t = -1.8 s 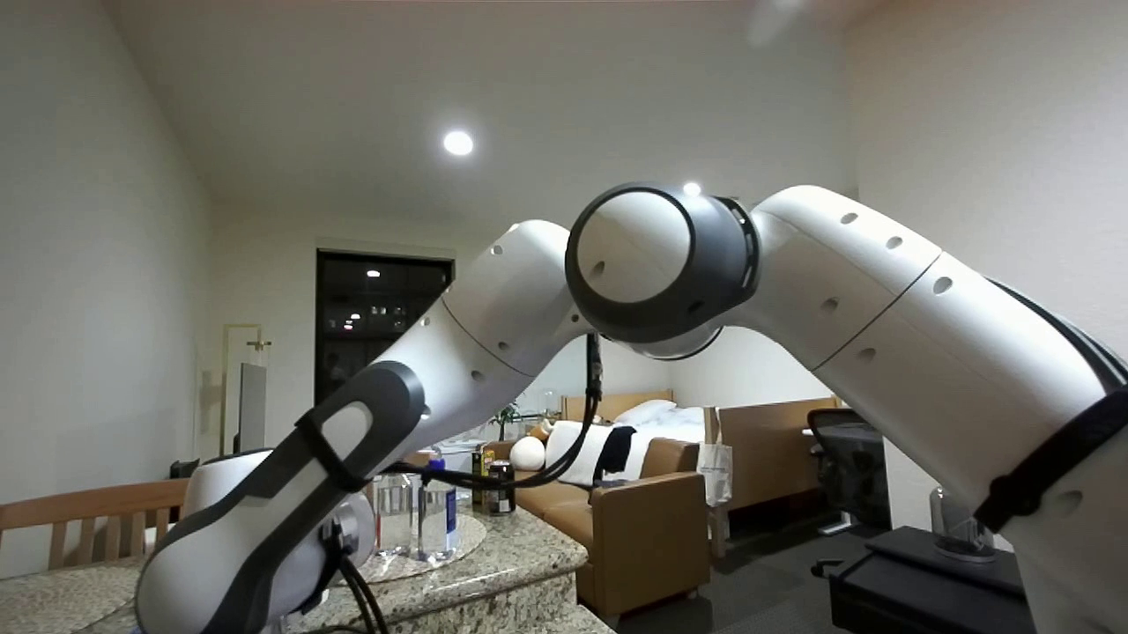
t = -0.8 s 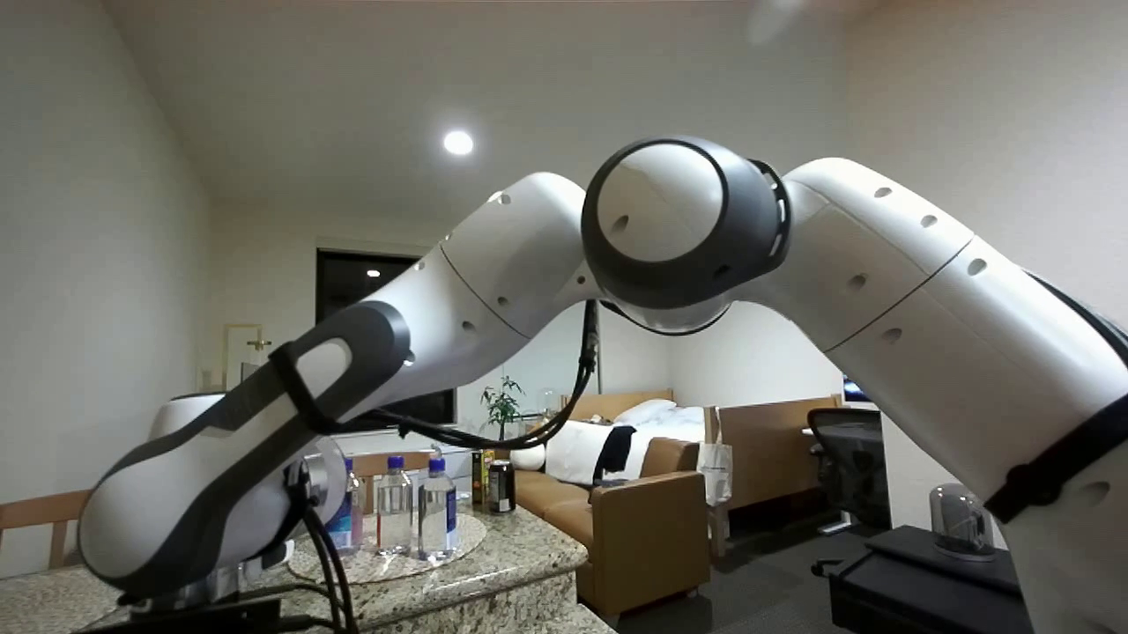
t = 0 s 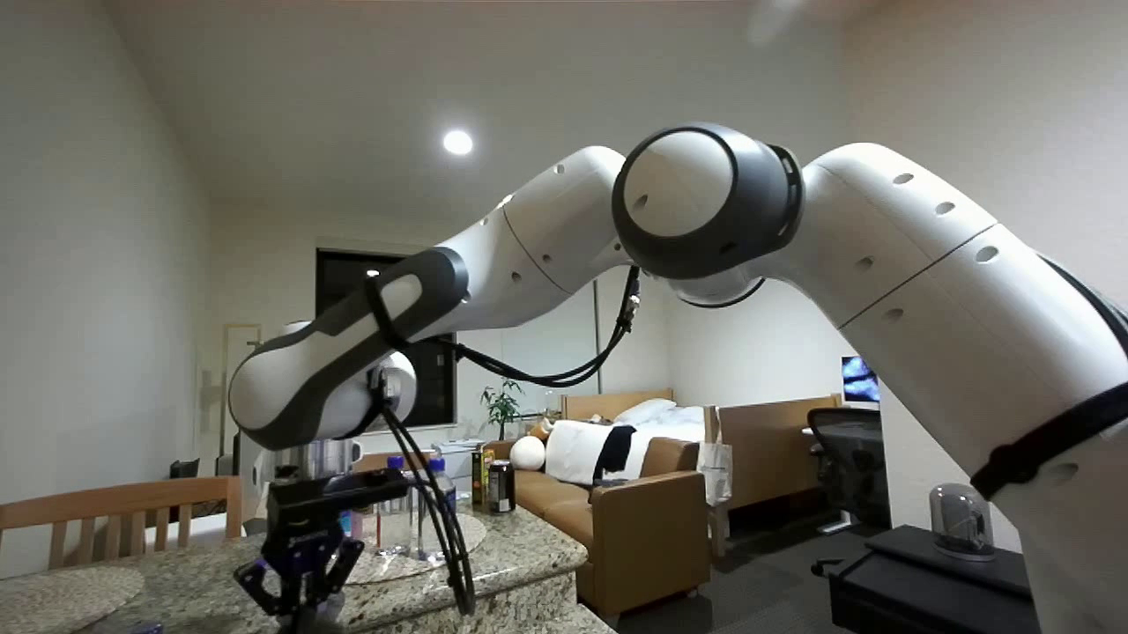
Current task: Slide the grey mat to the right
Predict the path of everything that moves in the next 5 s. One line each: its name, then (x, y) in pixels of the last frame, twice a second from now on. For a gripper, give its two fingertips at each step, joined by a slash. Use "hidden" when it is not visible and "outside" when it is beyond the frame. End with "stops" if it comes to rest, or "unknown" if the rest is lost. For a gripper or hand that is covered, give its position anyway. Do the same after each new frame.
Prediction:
grey cloth mat: (316, 630) (405, 621) (456, 615) (507, 611) (560, 608) (593, 601) (621, 603) (625, 612) (603, 630) stops
gripper: outside (387, 610)/(378, 615) (446, 589)/(438, 593) (502, 594)/(495, 598) (554, 593)/(548, 597) (585, 575)/(581, 578) (610, 588)/(607, 591) (628, 583)/(626, 587) (637, 562)/(634, 578) (633, 549)/(631, 572) (616, 533)/(616, 552)

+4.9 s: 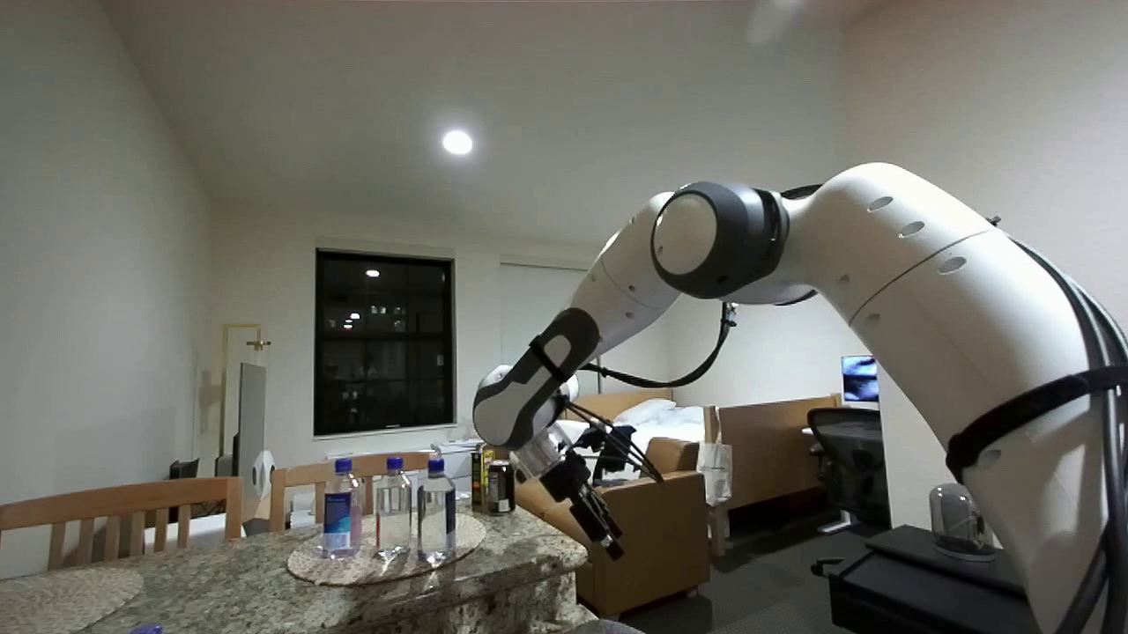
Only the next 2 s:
gripper: (620, 536)/(620, 554) (599, 534)/(592, 552) (572, 558)/(555, 585) (534, 598)/outside (488, 595)/outside

